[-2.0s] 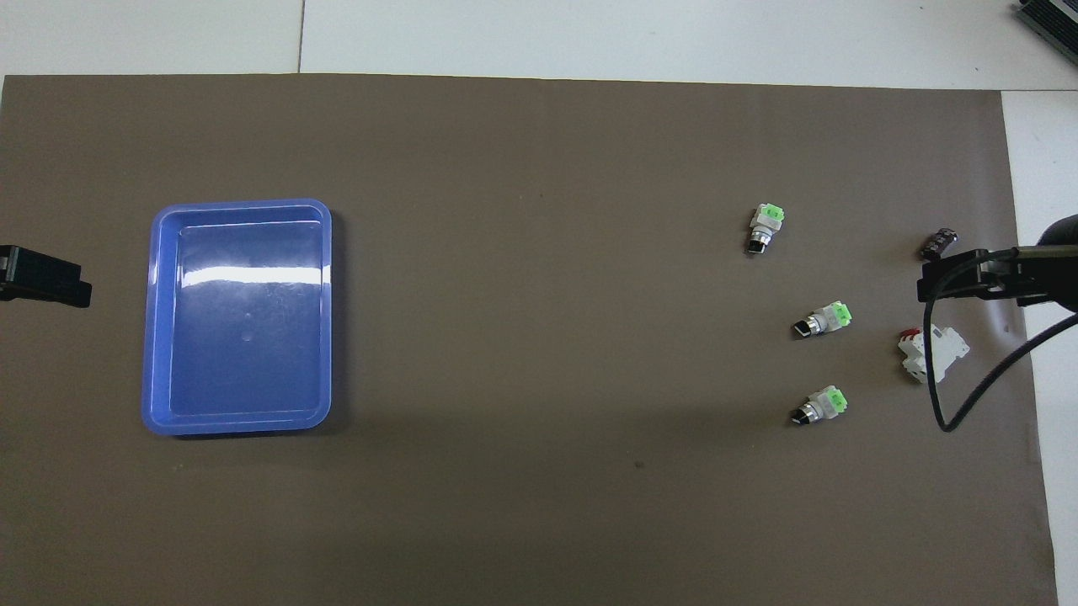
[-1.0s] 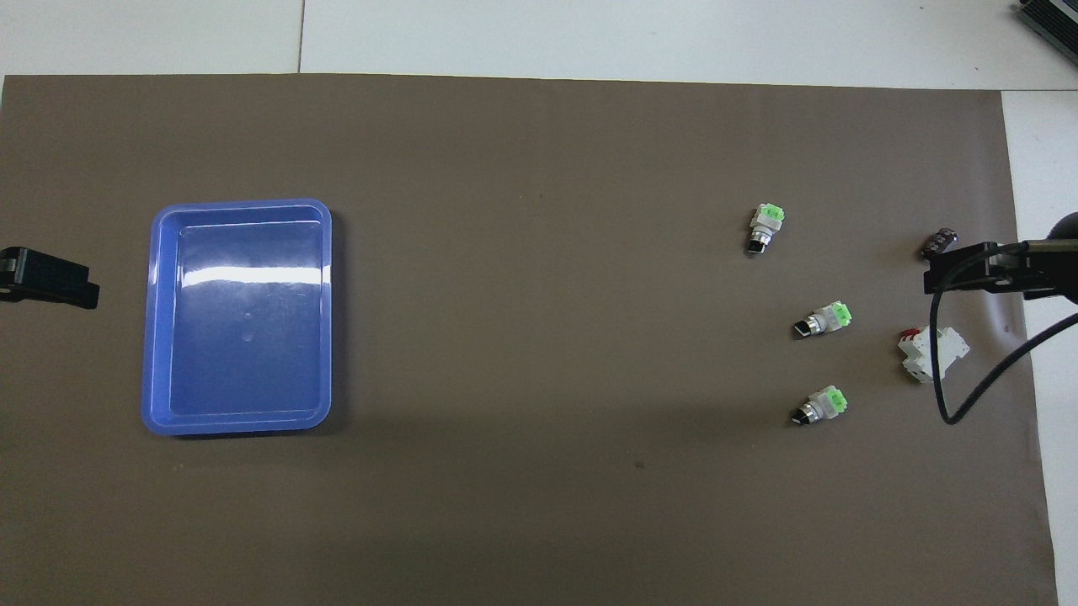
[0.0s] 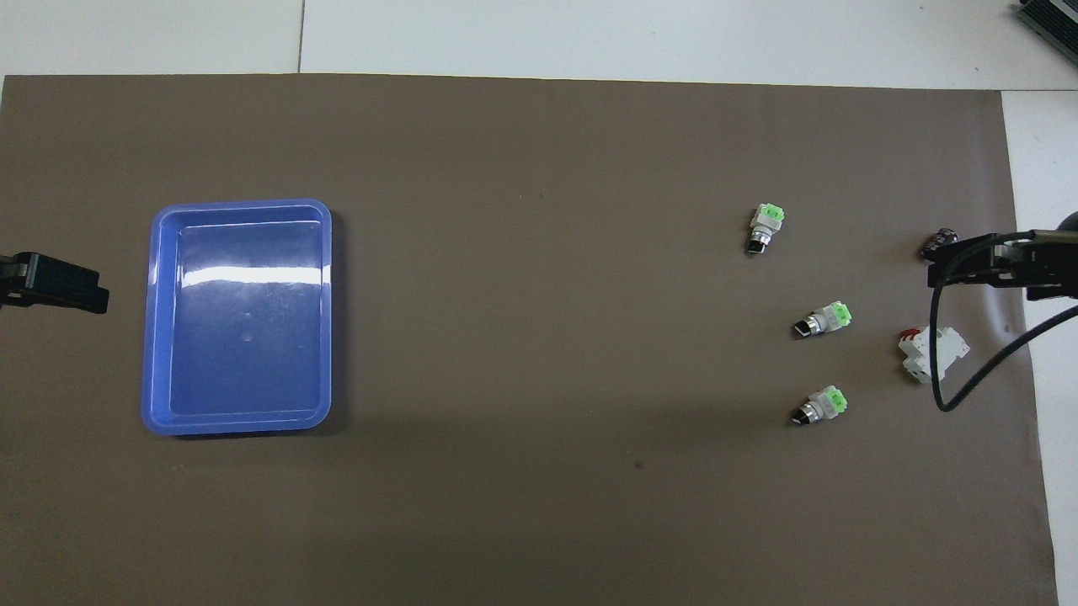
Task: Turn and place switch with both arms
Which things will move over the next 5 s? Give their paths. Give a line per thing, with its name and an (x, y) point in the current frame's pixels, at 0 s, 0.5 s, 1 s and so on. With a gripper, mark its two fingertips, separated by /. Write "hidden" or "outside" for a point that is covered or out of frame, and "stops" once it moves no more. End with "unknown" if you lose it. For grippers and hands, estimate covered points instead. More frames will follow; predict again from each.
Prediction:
green and white switch with black knob: (820, 406) (820, 406) (820, 406) (820, 406) (820, 406) (820, 406) (820, 406) (818, 406) (806, 406) (764, 390) (625, 331)
robot's left gripper: (95, 301)/outside (87, 301)/outside (80, 303)/outside (88, 306)/outside (81, 307)/outside (82, 307)/outside (81, 307)/outside (81, 307)/outside (81, 307)/outside (81, 307)/outside (84, 323)/outside
robot's right gripper: (1041, 284)/(946, 273) (1000, 300)/(908, 306) (1031, 298)/(939, 312) (997, 360)/(924, 310) (959, 423)/(928, 350) (893, 431)/(861, 370) (861, 437)/(828, 381) (853, 435)/(821, 382) (820, 420)/(806, 395) (789, 397)/(779, 367) (685, 333)/(683, 298)

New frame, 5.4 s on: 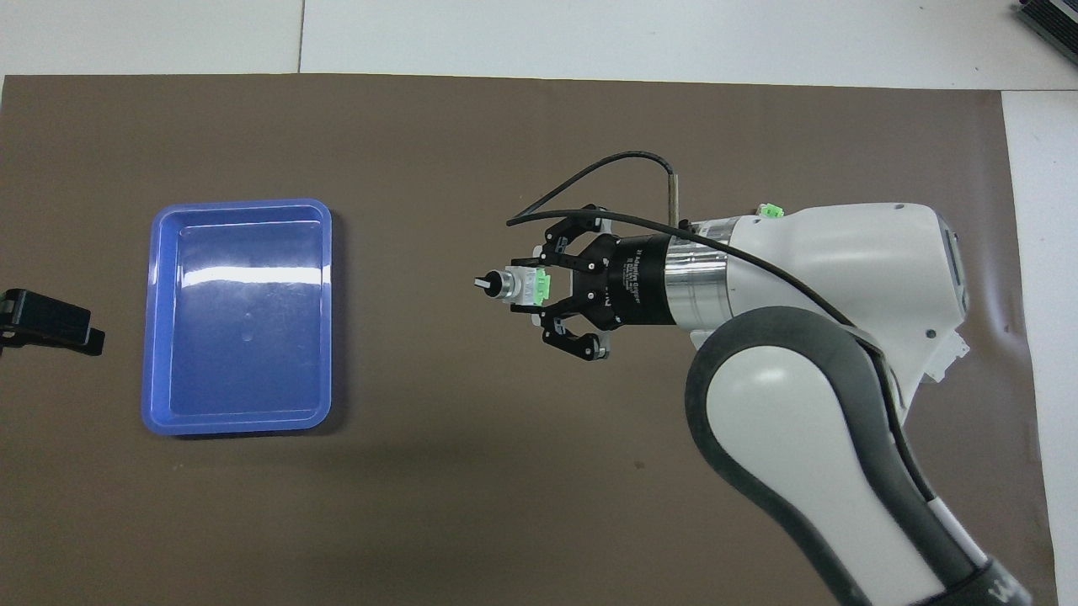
green and white switch with black knob: (515, 284) (421, 331) (408, 328) stops
robot's left gripper: (87, 344)/outside (182, 305)/(111, 362) (326, 292)/(260, 367) (341, 260)/(306, 327) (359, 315)/(356, 323) (364, 321)/(360, 332) (377, 323)/(372, 339) (375, 321)/(371, 336) (363, 315)/(360, 329) (370, 314)/(367, 329) (371, 315)/(369, 329)
robot's right gripper: (537, 305)/(537, 267) (430, 350)/(428, 308) (410, 350)/(412, 308) stops

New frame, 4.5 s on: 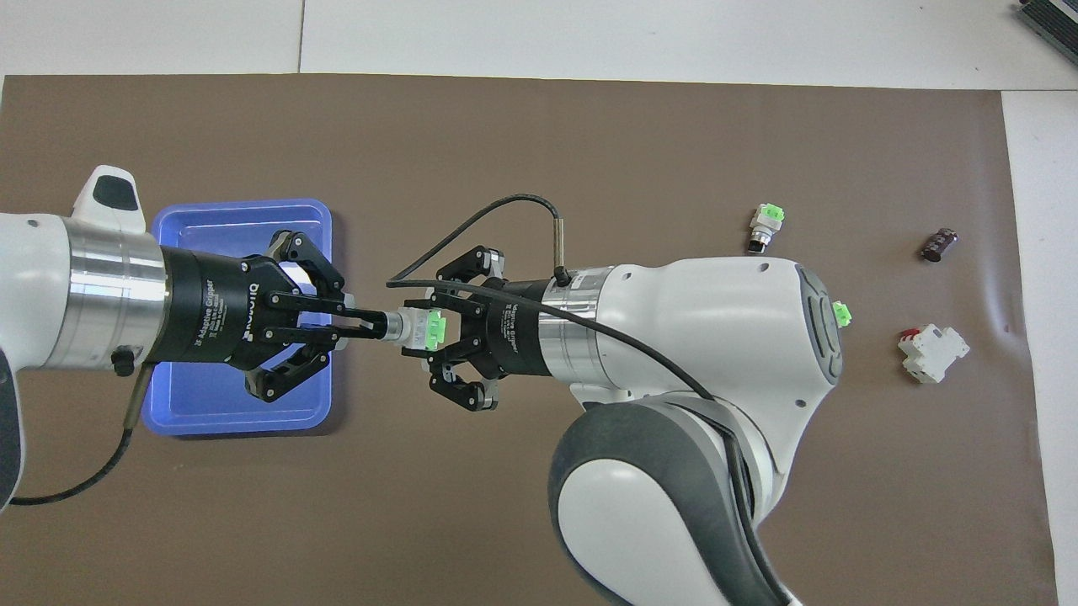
green and white switch with black knob: (406, 328) (406, 328) (406, 328) (407, 327) (406, 327) (401, 337) (389, 352) (385, 357) (381, 360) stops
robot's left gripper: (370, 314)/(367, 329) (371, 315)/(369, 329) (371, 317)/(369, 327) (372, 316)/(370, 326) (373, 316)/(370, 325) (371, 328)/(365, 335) (360, 346)/(353, 348) (355, 355)/(349, 352) (351, 357)/(346, 353) stops
robot's right gripper: (409, 350)/(411, 308) (409, 349)/(411, 307) (409, 349)/(411, 307) (410, 348)/(412, 306) (410, 348)/(412, 306) (406, 358)/(408, 316) (395, 373)/(396, 332) (392, 379)/(392, 338) stops

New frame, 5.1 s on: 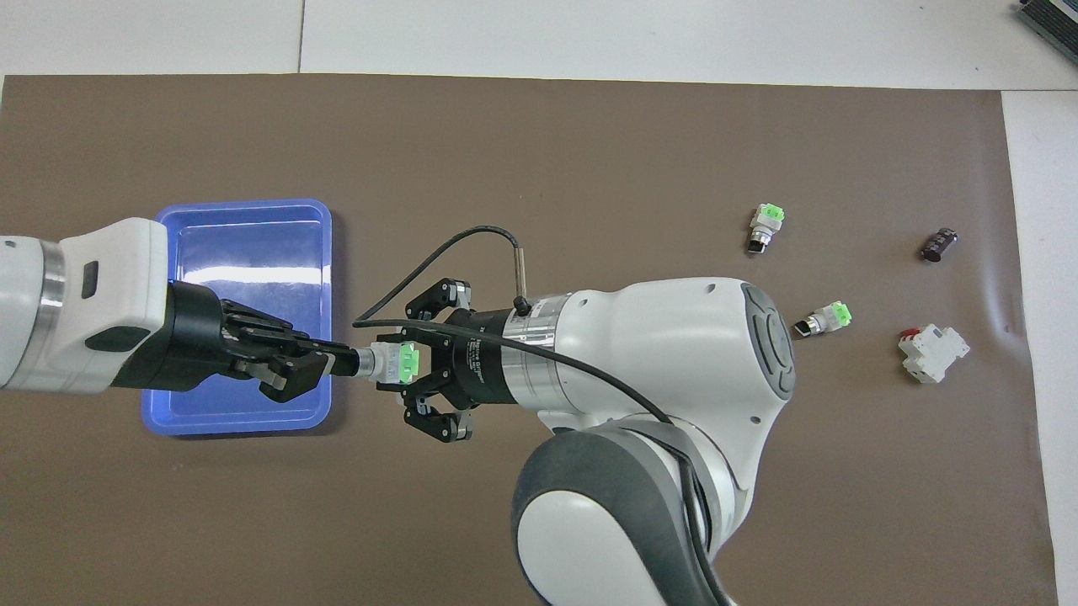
green and white switch with black knob: (377, 362) (345, 376) (320, 372) (268, 377) (243, 372) (251, 378) (261, 382) stops
robot's left gripper: (347, 361)/(342, 356) (314, 379)/(309, 374) (282, 368)/(277, 364) (236, 379)/(231, 374) (228, 365)/(224, 360) (236, 365)/(232, 359) (245, 384)/(233, 370) (242, 380)/(195, 335) (217, 371)/(146, 348) (186, 302)/(103, 293) (148, 276)/(59, 268)
robot's right gripper: (384, 384)/(384, 342) (405, 371)/(408, 298) (448, 381)/(440, 288) (595, 350)/(545, 280) (789, 277)/(716, 246) (984, 273)/(898, 256) (1061, 280)/(961, 263) (1047, 286)/(948, 270) (1047, 286)/(948, 272) (1058, 298)/(959, 285) (1063, 304)/(963, 292)

